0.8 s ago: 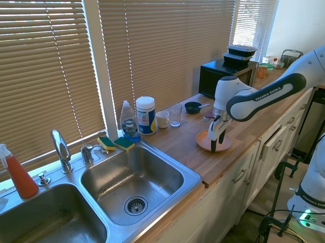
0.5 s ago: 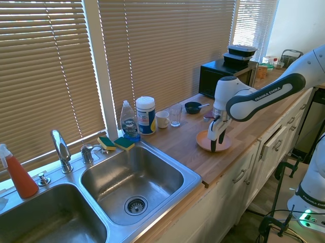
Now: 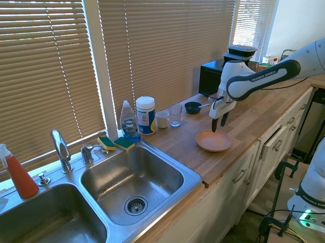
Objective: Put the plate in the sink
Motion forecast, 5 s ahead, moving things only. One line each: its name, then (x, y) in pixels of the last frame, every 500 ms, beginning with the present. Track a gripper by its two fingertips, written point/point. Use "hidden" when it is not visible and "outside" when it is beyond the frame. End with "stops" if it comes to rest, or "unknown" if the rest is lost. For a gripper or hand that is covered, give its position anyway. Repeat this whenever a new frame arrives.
orange plate: (214, 141) (214, 141) (214, 141) (212, 142) (211, 144) (210, 145) (207, 143) (197, 140) (179, 145) (161, 163) (143, 185)
gripper: (221, 127)/(213, 133) (223, 127)/(216, 131) (221, 133)/(216, 136) (218, 136)/(213, 139) (216, 139)/(213, 141) (216, 140)/(215, 141) (214, 139)/(213, 139) (206, 133)/(206, 133) (188, 139)/(188, 139) (170, 147)/(170, 147) (150, 173)/(150, 173)

